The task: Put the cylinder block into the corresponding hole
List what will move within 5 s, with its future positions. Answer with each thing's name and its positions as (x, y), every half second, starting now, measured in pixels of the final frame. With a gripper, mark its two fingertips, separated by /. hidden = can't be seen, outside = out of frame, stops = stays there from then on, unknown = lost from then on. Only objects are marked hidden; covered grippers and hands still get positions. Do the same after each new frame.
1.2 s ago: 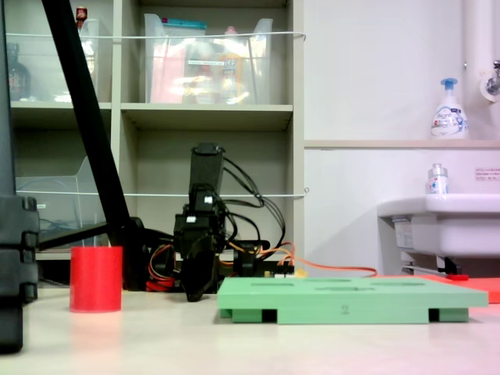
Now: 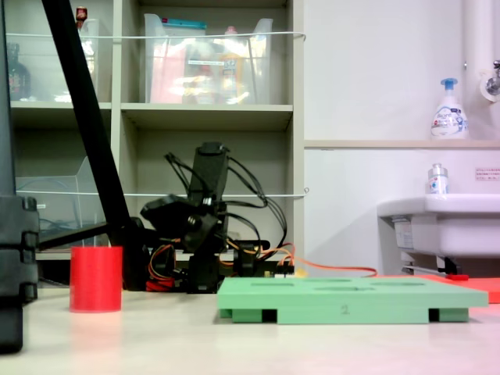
red cylinder block: (96, 279) (96, 279) (96, 279) (106, 261) (123, 230) (140, 200) (247, 189) (305, 222) (320, 251) (330, 261) (330, 271)
black robot gripper: (145, 212)/(189, 245) (119, 232)/(162, 253) (92, 251)/(134, 261) (89, 243)/(133, 246) (101, 215)/(148, 215) (113, 188)/(164, 185) (218, 179)/(275, 177) (286, 211)/(333, 212) (308, 239)/(348, 242) (319, 250)/(358, 253) (327, 238)/(355, 239)

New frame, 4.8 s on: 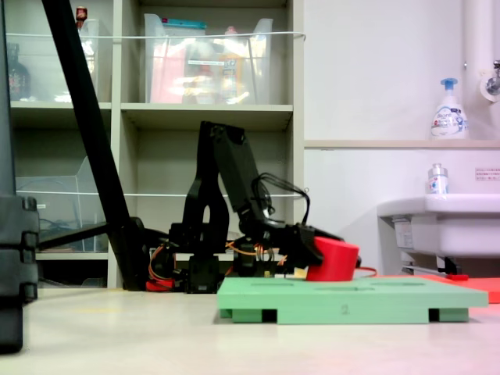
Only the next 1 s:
black robot gripper: (320, 259)/(359, 262) (337, 205)/(348, 204) (244, 112)/(248, 112)

